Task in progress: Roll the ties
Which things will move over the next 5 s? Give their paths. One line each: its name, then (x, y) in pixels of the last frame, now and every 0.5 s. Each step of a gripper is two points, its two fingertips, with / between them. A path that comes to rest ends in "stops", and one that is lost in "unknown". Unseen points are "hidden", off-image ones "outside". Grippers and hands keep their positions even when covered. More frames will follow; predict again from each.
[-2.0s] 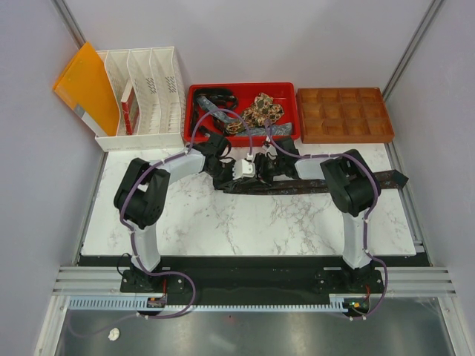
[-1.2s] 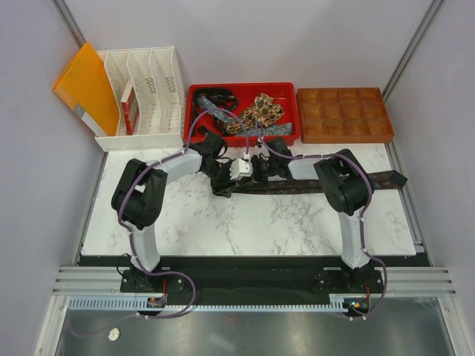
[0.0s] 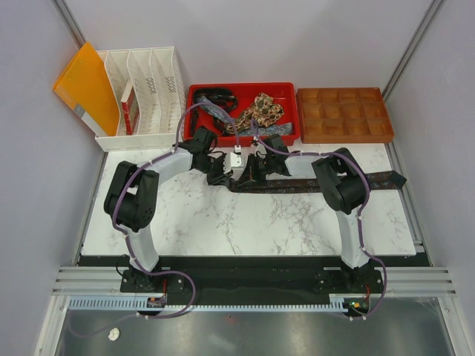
robot's left gripper: (229, 181)/(230, 185) (234, 181)/(234, 186) (233, 183)/(233, 187) (233, 183)/(233, 188) (228, 179)/(229, 191) (226, 179)/(226, 195) (228, 184)/(228, 188) (231, 183)/(231, 188) (232, 183)/(232, 189) (231, 185)/(231, 189) (230, 188)/(229, 192)

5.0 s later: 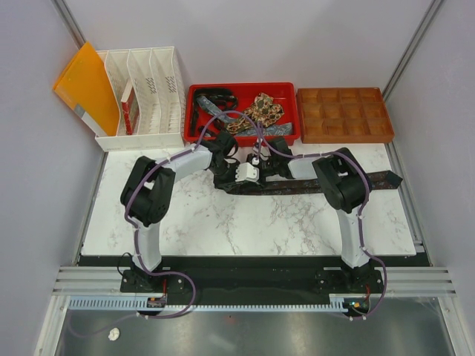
robot's left gripper: (230, 188)/(230, 192) (231, 187)/(230, 193) (226, 182)/(227, 198) (232, 181)/(232, 192) (234, 188)/(234, 192) (239, 190)/(239, 194) (239, 188)/(239, 199) (231, 186)/(231, 198) (235, 186)/(235, 192) (248, 185)/(248, 192) (246, 186)/(246, 192)
robot's right gripper: (233, 184)/(239, 189) (240, 188)/(240, 188) (241, 190)/(241, 190) (238, 190)/(238, 190) (240, 186)/(244, 190) (249, 186)/(254, 190) (253, 191)/(253, 191) (249, 189)/(249, 189) stops

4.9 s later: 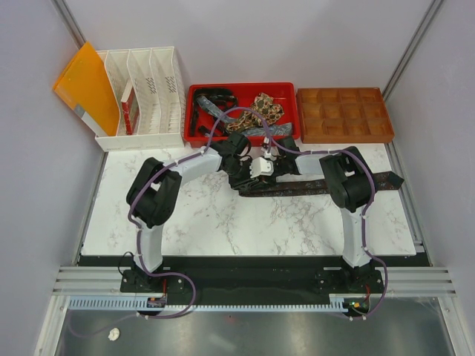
robot's left gripper: (246, 186)/(247, 191) (245, 187)/(246, 192) (245, 187)/(245, 192) (243, 184)/(244, 195) (234, 183)/(236, 198) (246, 181)/(246, 196) (248, 188)/(247, 191) stops
robot's right gripper: (247, 188)/(248, 189) (252, 181)/(256, 184) (246, 185)/(250, 188) (252, 187)/(252, 187) stops

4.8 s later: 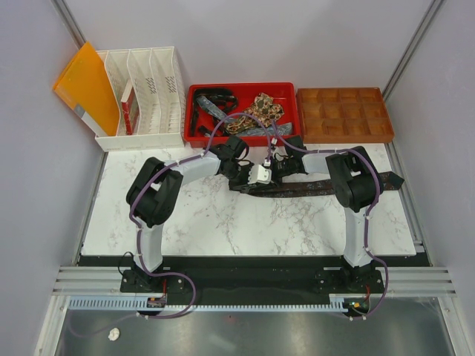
robot's left gripper: (247, 187)/(247, 191) (244, 183)/(243, 194) (236, 176)/(237, 192) (242, 185)/(242, 191) (243, 183)/(243, 188) (238, 178)/(238, 195) (243, 181)/(242, 193) (242, 186)/(250, 202) (241, 187)/(251, 204) (247, 192)/(255, 207) (255, 200)/(256, 203)
robot's right gripper: (254, 188)/(255, 188) (255, 188)/(255, 188) (257, 189)/(257, 189) (254, 189)/(254, 189) (252, 189)/(252, 189) (250, 188)/(250, 188) (249, 189)/(249, 189) (254, 193)/(254, 193) (257, 197)/(257, 197) (258, 203)/(258, 203) (259, 202)/(259, 202)

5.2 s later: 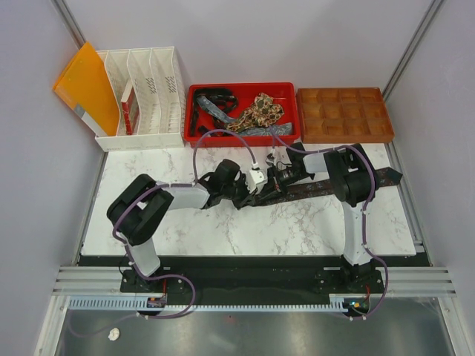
robot's left gripper: (255, 200)/(255, 201) (252, 197)/(253, 200) (252, 197)/(252, 200) (252, 196)/(252, 198) (251, 194)/(252, 199) (251, 193)/(252, 200) (249, 194)/(251, 202) (250, 196)/(250, 199) (249, 189)/(250, 192) (248, 189)/(249, 192) (241, 185)/(252, 204)
robot's right gripper: (259, 201)/(259, 201) (257, 196)/(259, 198) (260, 191)/(264, 196) (258, 190)/(262, 195) (257, 192)/(257, 192) (259, 193)/(259, 193) (262, 195)/(262, 195) (262, 192)/(264, 193) (258, 184)/(264, 190) (257, 187)/(257, 187) (261, 191)/(261, 191)

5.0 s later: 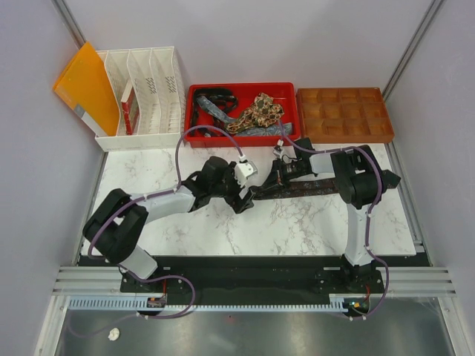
dark brown patterned tie: (324, 187) (325, 188) (326, 188) (327, 188) (326, 193) (327, 197) (324, 195) (320, 187) (317, 181) (314, 180) (311, 180)
robot's left gripper: (242, 186)/(253, 204) (248, 181)/(260, 199) (254, 195)/(262, 209) (259, 196)/(261, 200) (257, 193)/(258, 197) (255, 193)/(256, 197) (251, 187)/(252, 191) (243, 180)/(245, 184) (241, 184)/(242, 188) stops
robot's right gripper: (261, 191)/(261, 191) (262, 197)/(262, 197) (262, 199)/(262, 199) (263, 197)/(264, 197) (264, 187)/(268, 192) (264, 188)/(269, 193) (274, 180)/(278, 185) (273, 189)/(276, 191) (273, 187)/(276, 189) (260, 179)/(264, 183) (247, 182)/(253, 188)

